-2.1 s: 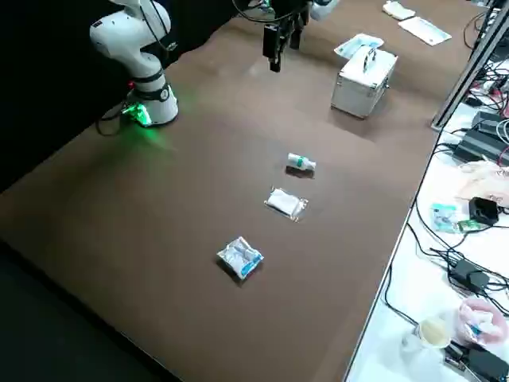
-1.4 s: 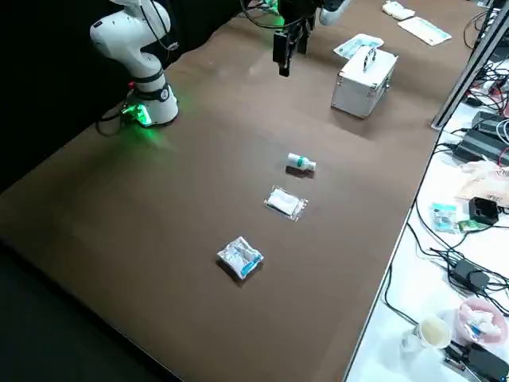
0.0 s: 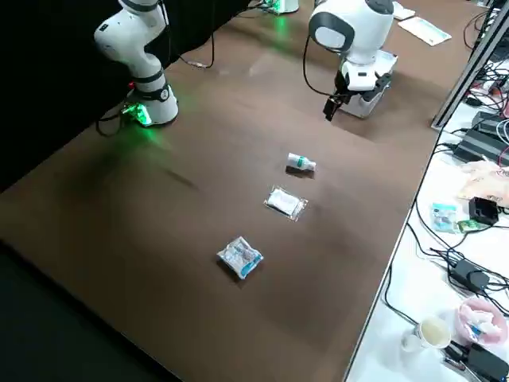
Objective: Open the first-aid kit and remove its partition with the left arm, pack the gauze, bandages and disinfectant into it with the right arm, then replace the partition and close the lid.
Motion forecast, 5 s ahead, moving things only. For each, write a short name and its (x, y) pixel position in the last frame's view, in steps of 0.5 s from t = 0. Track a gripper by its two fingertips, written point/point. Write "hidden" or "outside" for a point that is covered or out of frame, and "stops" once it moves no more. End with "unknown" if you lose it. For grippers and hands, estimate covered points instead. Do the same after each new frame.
robot's left gripper: outside (410, 4)/outside (399, 19)/(377, 15) (389, 36)/(366, 33) (389, 43)/(366, 43) (389, 50)/(366, 50) (387, 53)/(370, 53) (382, 55)/(373, 55) (380, 55)/(375, 55) (378, 54)/(374, 54) (374, 46)/(370, 45)
robot's right gripper: (327, 119)/(342, 104) (351, 110)/(373, 101) (358, 111)/(381, 104) (354, 112)/(376, 108) (351, 107)/(373, 106) stops

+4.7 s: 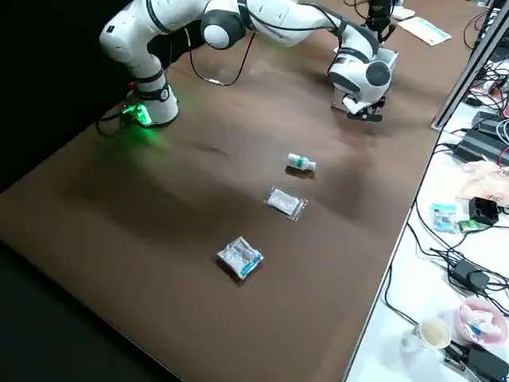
silver first-aid kit with hinged lid: (364, 80) (364, 77) (363, 74) (362, 72) (361, 71) stops
robot's left gripper: (377, 51)/(372, 51) (371, 43)/(367, 43) (364, 38)/(360, 37) (354, 35)/(351, 34) (349, 35)/(346, 34) (346, 35)/(343, 34) (343, 35)/(340, 34) (316, 48)/(310, 44) (318, 45)/(310, 40) (324, 26)/(310, 19) outside

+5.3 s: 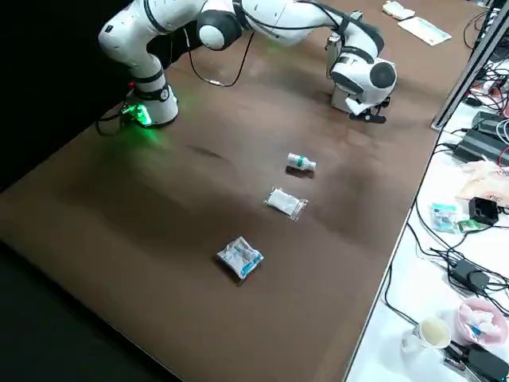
robot's left gripper: outside outside outside (392, 12)/(395, 9) (390, 35)/(394, 31) (377, 55)/(384, 50) (370, 66)/(378, 60) (378, 63)/(385, 57) (372, 71)/(380, 65) (369, 74)/(375, 68) (366, 72)/(372, 67)
robot's right gripper: (355, 104)/(376, 106) (350, 117)/(372, 115) (350, 128)/(372, 119) (329, 141)/(346, 126) (306, 157)/(321, 142) (296, 168)/(306, 150) (293, 169)/(300, 150) (291, 169)/(298, 151) (291, 167)/(296, 153) (292, 166)/(295, 157) (294, 167)/(297, 158)

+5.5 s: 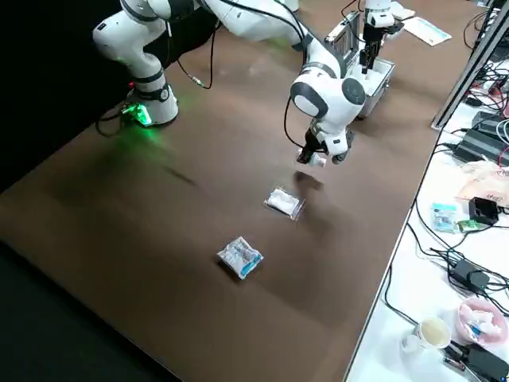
white partition tray: (365, 76) (365, 76) (365, 76) (365, 76) (367, 74) (370, 69) (388, 51) (413, 26) (416, 32) (413, 47) (410, 61)
white disinfectant bottle with green label: (311, 158) (312, 155) (314, 152) (316, 149) (318, 146) (320, 143) (333, 121) (352, 89) (356, 82) stops
robot's left gripper: (365, 72)/(371, 67) (365, 71)/(370, 68) (360, 71)/(365, 67) (363, 70)/(365, 68) (364, 69)/(364, 69) (366, 65)/(367, 65) (375, 44)/(375, 44) (404, 16)/(404, 16) (426, 14)/(426, 14) (413, 40)/(413, 40) (409, 51)/(409, 51)
robot's right gripper: (301, 162)/(305, 154) (302, 159)/(306, 151) (301, 156)/(306, 148) (305, 151)/(309, 144) (306, 149)/(310, 142) (309, 146)/(313, 139) (320, 129)/(326, 121) (336, 94)/(342, 87) (358, 80)/(364, 72) (354, 83)/(360, 76) (354, 84)/(365, 68)

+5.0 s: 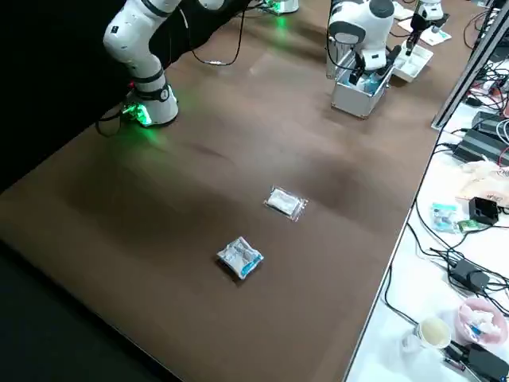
white gauze in clear wrapper: (285, 203) (285, 203) (285, 203) (285, 203) (285, 203) (285, 203) (285, 200) (285, 196) (304, 166) (339, 112) (370, 67)
robot's left gripper: (409, 51)/(409, 51) (413, 55)/(414, 53) (428, 29)/(432, 21) outside outside outside outside outside outside outside outside
robot's right gripper: (354, 84)/(365, 68) (362, 87)/(375, 70) (348, 120)/(362, 104) (310, 168)/(323, 151) (287, 209)/(299, 192) (272, 218)/(284, 201) (276, 212)/(280, 205) (279, 205)/(280, 203) (302, 168)/(303, 166) (342, 103)/(344, 102) (371, 72)/(373, 70)

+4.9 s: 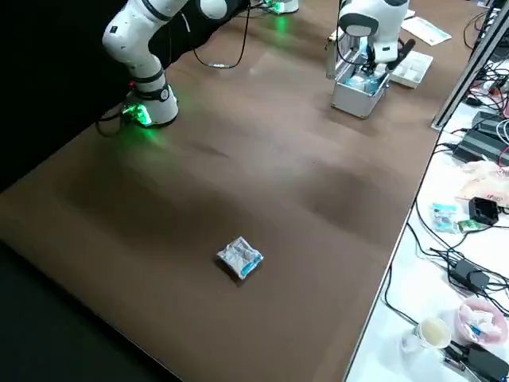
white gauze in clear wrapper: (370, 66) (369, 73) (368, 81) stops
robot's right gripper: (370, 73)/(372, 71) (370, 69)/(372, 67) (368, 72)/(371, 67) (360, 81)/(372, 68) (339, 133)/(352, 117) (288, 194)/(301, 175) (246, 240)/(262, 219) (221, 265)/(241, 244) (225, 270)/(243, 250) (232, 262)/(238, 255) (270, 222)/(272, 220)

